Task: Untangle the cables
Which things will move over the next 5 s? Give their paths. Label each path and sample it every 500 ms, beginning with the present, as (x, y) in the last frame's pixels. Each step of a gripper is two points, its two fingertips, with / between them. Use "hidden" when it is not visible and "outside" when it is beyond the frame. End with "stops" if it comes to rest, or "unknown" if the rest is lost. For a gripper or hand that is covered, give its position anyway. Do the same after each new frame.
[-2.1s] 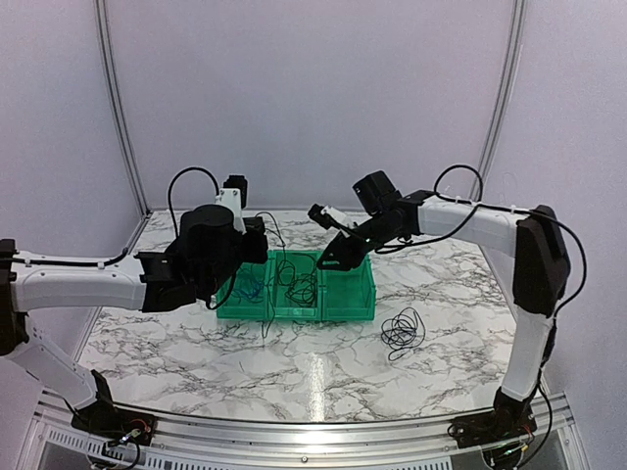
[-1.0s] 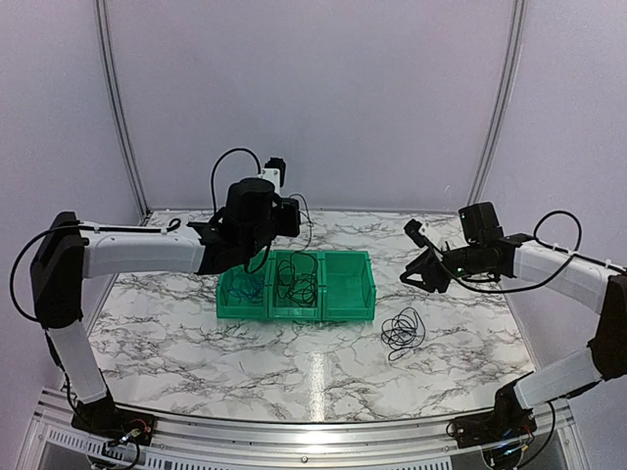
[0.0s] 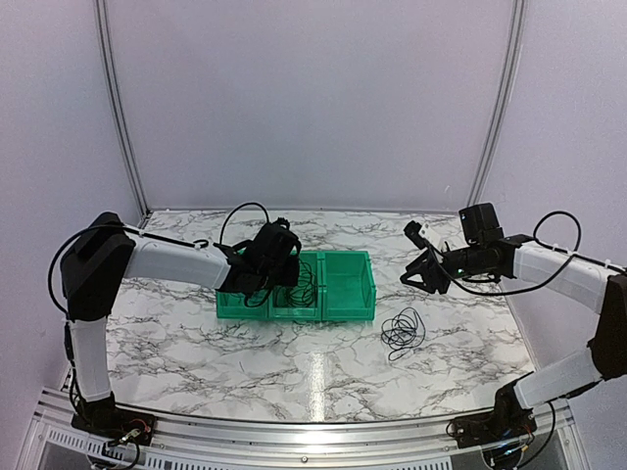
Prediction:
medium black cable: (403, 332) (403, 332) (403, 332) (403, 332) (403, 332) (401, 328) (403, 312) (410, 296) (421, 274) (435, 240) (436, 216)
short black cable: (403, 333) (403, 333) (403, 333) (403, 333) (403, 333) (401, 330) (401, 320) (402, 314) (403, 314) (408, 319) (408, 320)
robot's left gripper: (286, 266)/(287, 266) (290, 272)/(291, 272) (279, 261)/(293, 262) (272, 252)/(287, 253) (287, 252)/(307, 260) (296, 257)/(316, 264) (360, 273)/(385, 284) (389, 285)/(412, 294) (405, 296)/(411, 298) (406, 315)/(407, 315) (409, 316)/(411, 317)
robot's right gripper: (402, 279)/(408, 270) (402, 280)/(407, 270) (401, 283)/(406, 273) (403, 284)/(408, 274) (408, 313)/(412, 299) (405, 313)/(406, 312) (414, 280)/(414, 280) (416, 259)/(416, 259) (435, 213)/(435, 213) (469, 139)/(469, 139) (469, 107)/(469, 107)

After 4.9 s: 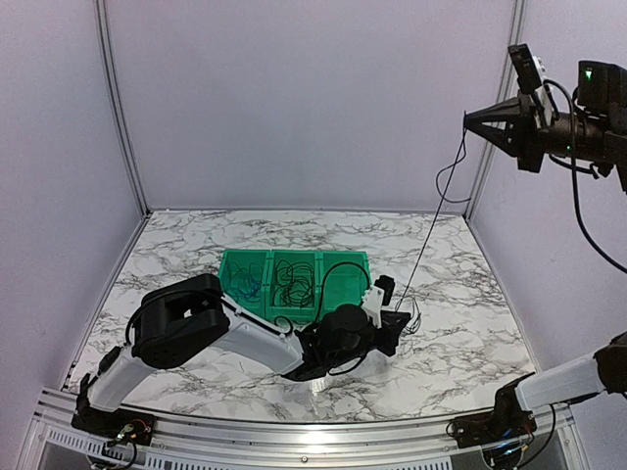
medium black cable: (435, 223) (449, 157) (450, 168) (416, 202) (383, 221) (361, 233) (352, 243) (348, 234) (352, 231) (365, 230) (355, 217)
robot's left gripper: (407, 319)/(407, 319) (406, 324)/(407, 325) (383, 327)/(396, 333) (305, 314)/(322, 319) (221, 281)/(251, 283) (200, 268)/(232, 269) (197, 267)/(229, 267) (195, 265)/(227, 266) (194, 264)/(225, 264) (194, 263)/(225, 263) (190, 260)/(221, 258)
robot's right gripper: (466, 121)/(466, 121) (508, 40)/(508, 40) (472, 78)/(472, 78) (437, 121)/(437, 121) (405, 148)/(405, 148) (378, 167)/(378, 167) (368, 184)/(368, 184) (358, 164)/(358, 164) (363, 160)/(363, 160) (391, 175)/(391, 175) (371, 150)/(371, 150)

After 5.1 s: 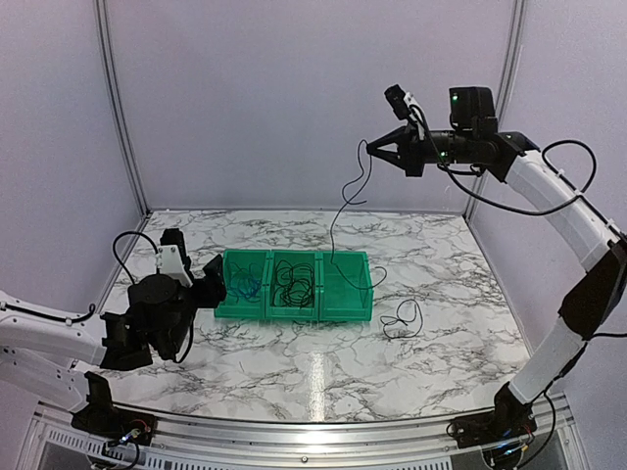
medium black cable: (354, 214) (343, 228) (351, 247) (348, 275) (344, 285) stops
robot's left gripper: (189, 260)/(220, 258) (186, 264)/(216, 262) (185, 266)/(216, 264) (185, 268)/(216, 265) (180, 272)/(210, 268) (182, 273)/(211, 270) (187, 275)/(216, 272) (211, 264)/(240, 266) (284, 275)/(309, 286) (306, 285)/(330, 298) (297, 289)/(321, 301)
robot's right gripper: (369, 150)/(369, 150) (355, 167)/(355, 167) (372, 197)/(372, 197) (354, 238)/(354, 238) (344, 274)/(344, 274) (345, 264)/(345, 264) (343, 268)/(348, 261) (376, 259)/(384, 246) (421, 313)/(425, 301) (400, 326)/(401, 310) (387, 334)/(387, 317)

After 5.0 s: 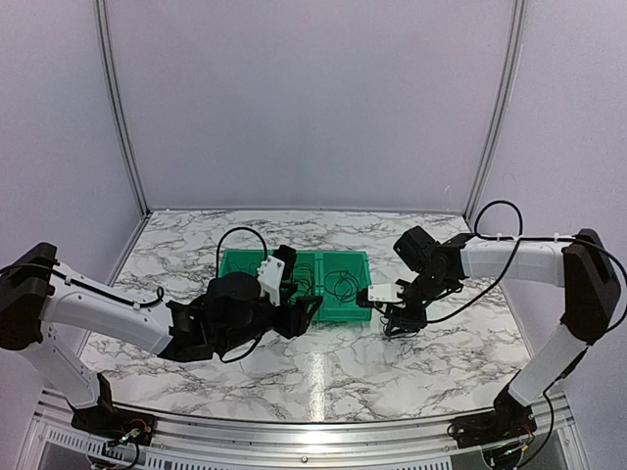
short black cable: (401, 322) (401, 321) (386, 312) (370, 305) (376, 282) (388, 246) (374, 247) (369, 270) (351, 281) (345, 283) (348, 287)
robot's left gripper: (297, 289)/(321, 301) (293, 289)/(318, 301) (301, 290)/(324, 302) (345, 277)/(370, 293) (376, 288)/(397, 301) (387, 322)/(394, 327) (354, 336)/(355, 337) (321, 268)/(322, 268) (320, 236)/(322, 236) (319, 232)/(321, 232) (348, 240)/(350, 241)
robot's right gripper: (387, 334)/(387, 318) (381, 322)/(381, 320) (386, 290)/(386, 290) (381, 267)/(381, 267) (381, 223)/(381, 223) (395, 174)/(395, 174) (394, 164)/(394, 164) (374, 232)/(374, 232) (350, 263)/(350, 263) (353, 249)/(359, 243) (390, 233)/(398, 223)

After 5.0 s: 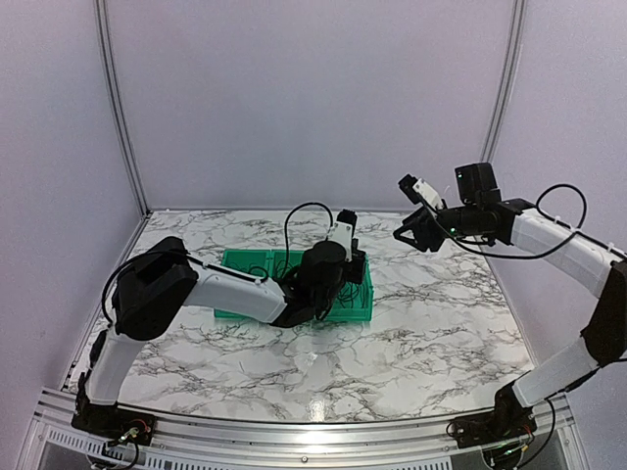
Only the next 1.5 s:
robot's left gripper: (352, 242)/(354, 242) (352, 252)/(355, 253) (344, 248)/(366, 254) (298, 205)/(332, 215)
robot's right gripper: (395, 235)/(404, 224) (411, 233)/(421, 224) (410, 239)/(419, 230) (410, 240)/(431, 222)

